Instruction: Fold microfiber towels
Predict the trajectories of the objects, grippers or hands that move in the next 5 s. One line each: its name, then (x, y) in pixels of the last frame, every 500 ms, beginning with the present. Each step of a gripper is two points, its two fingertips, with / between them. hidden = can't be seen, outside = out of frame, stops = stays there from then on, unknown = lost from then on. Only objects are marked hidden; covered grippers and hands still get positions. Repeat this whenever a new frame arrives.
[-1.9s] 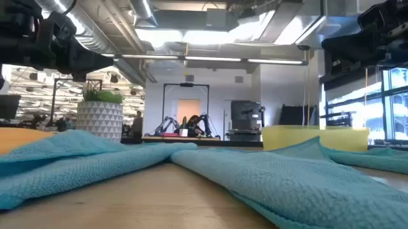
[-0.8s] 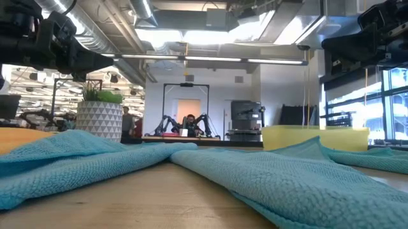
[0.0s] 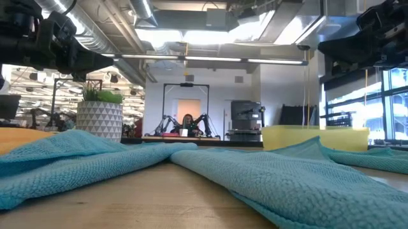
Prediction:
robot's left gripper: (114, 63)/(114, 63) (114, 63)/(114, 63) (115, 61)/(115, 61) (104, 16)/(104, 16) outside outside outside outside outside outside outside
robot's right gripper: (318, 46)/(317, 47) (305, 6)/(304, 7) outside outside (289, 35)/(290, 43) (329, 67)/(331, 75) (361, 85)/(364, 94) (399, 91)/(398, 101) (399, 94)/(396, 103) (401, 124)/(398, 130) (373, 127)/(373, 133)

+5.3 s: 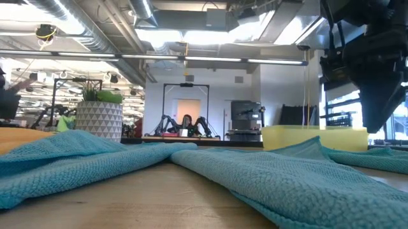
robot's right gripper: (368, 128)/(372, 134) (360, 133)/(367, 139) (380, 150)/(385, 155) (382, 152)/(386, 157) (395, 154)/(400, 159) (400, 156)/(403, 160) (398, 154)/(401, 158) (382, 146)/(386, 155) (371, 127)/(376, 141) (380, 136)/(385, 145) (392, 140)/(393, 146)

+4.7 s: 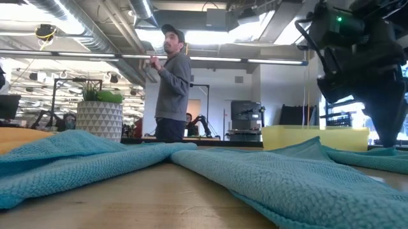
teal microfiber towel: (368, 159) (368, 159) (368, 159) (368, 159) (368, 159) (368, 158) (365, 151) (363, 144) (362, 142) (360, 133) (348, 124)
robot's right gripper: (389, 141)/(393, 148) (390, 142)/(389, 147) (378, 142)/(379, 147) (384, 152)/(386, 155) (392, 153)/(393, 156) (388, 154)/(389, 155) (385, 148)/(385, 148) (348, 110)/(348, 110) (348, 109)/(348, 109) (338, 95)/(338, 95) (323, 56)/(323, 56)

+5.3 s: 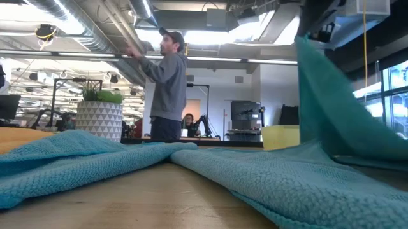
teal microfiber towel: (339, 120) (346, 117) (352, 115) (352, 114) (350, 118) (345, 124) (330, 124) (304, 122) (266, 130) (197, 97) (204, 99)
blue microfiber towel: (306, 181) (306, 181) (306, 181) (264, 185) (164, 175) (55, 152) (49, 145) stops
blue microfiber towel: (75, 163) (75, 163) (75, 163) (71, 162) (60, 153) (45, 135) (40, 128) stops
robot's left gripper: outside (216, 23)/(216, 23) (268, 88)/(268, 88) (199, 156)/(199, 156) (91, 155)/(91, 155) outside outside (167, 13)/(167, 13) (169, 12)/(169, 12) outside (165, 14)/(167, 4)
robot's right gripper: (299, 37)/(299, 37) (322, 45)/(322, 45) (333, 39)/(333, 39) (330, 41)/(329, 41) (323, 46)/(323, 46) (313, 48)/(313, 48) (300, 41)/(300, 41) (267, 26)/(267, 27) (219, 34)/(219, 35) (215, 5)/(215, 5) (216, 8)/(216, 9)

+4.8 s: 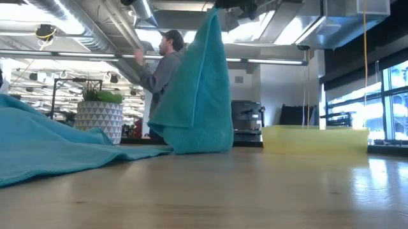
teal microfiber towel: (198, 99) (213, 99) (211, 99) (210, 98) (212, 97) (215, 91) (227, 80) (235, 61) (235, 55) (240, 57) (237, 60)
robot's left gripper: outside outside outside (207, 23)/(216, 26) (201, 25)/(210, 28) (196, 28)/(204, 32) (195, 30)/(203, 34) (197, 30)/(205, 35) (191, 40)/(199, 44) (198, 47)/(203, 49) (200, 51)/(201, 51)
robot's right gripper: (216, 7)/(216, 7) (217, 9)/(217, 9) (216, 9)/(216, 9) (215, 8)/(215, 8) (217, 9)/(217, 9) outside outside outside outside outside outside

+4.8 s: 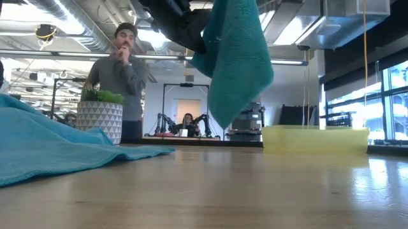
teal microfiber towel: (236, 59) (238, 62) (226, 62) (220, 80) (216, 80) (219, 96) (222, 104) (200, 113) (171, 125) (159, 129) (160, 128)
robot's left gripper: (201, 52)/(205, 53) (186, 54)/(186, 54) (182, 48)/(182, 48) (188, 30)/(188, 30) (186, 26)/(186, 26) (176, 49)/(176, 49) (158, 58)/(158, 58) (140, 80)/(140, 80) (121, 75)/(121, 75) (130, 80)/(130, 80) (131, 79)/(131, 79)
robot's right gripper: outside outside outside (251, 3)/(251, 4) (248, 17)/(248, 17) (285, 58)/(285, 59) (318, 74)/(317, 76) (289, 92)/(289, 93) (296, 94)/(295, 94) (239, 86)/(238, 88) (217, 125)/(213, 129)

